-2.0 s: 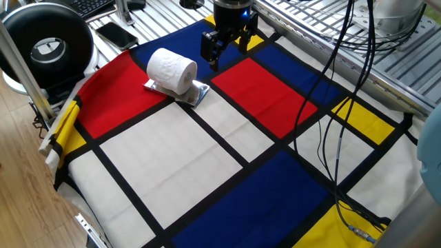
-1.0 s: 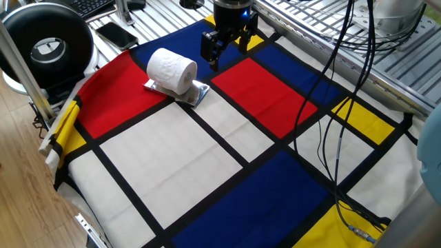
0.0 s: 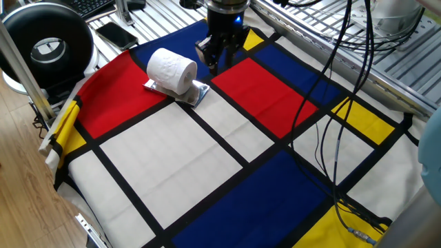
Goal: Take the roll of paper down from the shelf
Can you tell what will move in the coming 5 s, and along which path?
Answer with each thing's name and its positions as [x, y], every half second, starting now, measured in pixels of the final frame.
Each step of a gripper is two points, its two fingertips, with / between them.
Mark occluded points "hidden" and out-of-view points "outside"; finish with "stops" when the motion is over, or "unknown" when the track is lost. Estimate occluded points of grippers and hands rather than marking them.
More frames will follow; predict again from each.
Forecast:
gripper: [216, 73]/[217, 72] [208, 75]/[219, 69] [204, 76]/[217, 69] [203, 79]/[215, 73] [199, 79]/[212, 72] [203, 81]/[215, 74] [204, 82]/[217, 73] [201, 76]/[214, 67] [199, 65]/[211, 56] [193, 62]/[207, 53] [184, 61]/[199, 51]

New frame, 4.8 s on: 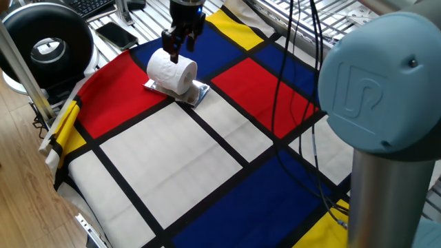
gripper: [175, 62]/[189, 52] [174, 62]/[189, 51] [170, 62]/[186, 50] [166, 61]/[184, 47] [166, 60]/[185, 45] [168, 61]/[187, 46] [171, 62]/[189, 47] [171, 63]/[189, 47] [168, 63]/[185, 47] [162, 62]/[180, 46] [161, 60]/[179, 44]

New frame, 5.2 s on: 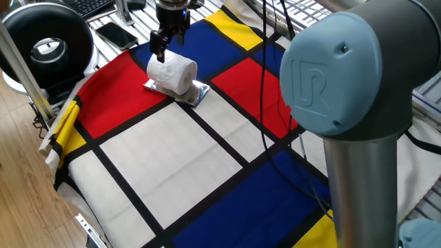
gripper: [162, 61]/[179, 45] [161, 62]/[179, 46] [163, 64]/[181, 48] [164, 64]/[182, 48] [165, 68]/[183, 52] [170, 68]/[186, 51] [168, 72]/[185, 55] [164, 74]/[181, 58] [165, 74]/[182, 57] [174, 69]/[175, 68] [174, 68]/[174, 68]

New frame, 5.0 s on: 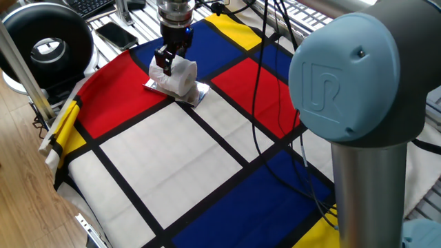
white paper roll: [173, 74] [173, 74] [180, 76] [180, 76] [184, 78] [203, 87] [210, 89] [210, 89] [217, 92] [218, 92] [215, 96]
gripper: [174, 67]/[174, 66] [176, 67]/[176, 67] [182, 71]/[182, 70] [186, 72]/[186, 72] [196, 77]/[196, 77] [202, 81]/[202, 81] [207, 83]/[207, 82] [216, 86]/[216, 86] [218, 88]/[218, 88] [213, 90]/[225, 83] [206, 90]/[227, 77]

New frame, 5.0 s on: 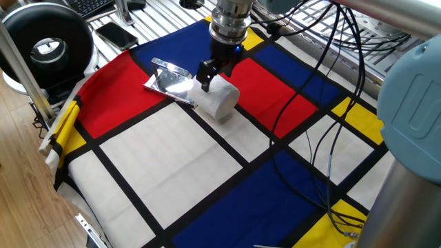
gripper: [205, 90]/[226, 77] [209, 86]/[229, 73] [220, 79]/[221, 78] [221, 77]/[222, 76] [221, 77]/[221, 76] [223, 78]/[224, 77] [224, 76]/[224, 76] [211, 79]/[230, 68] [207, 79]/[228, 66] [210, 78]/[229, 65] [212, 78]/[227, 68]

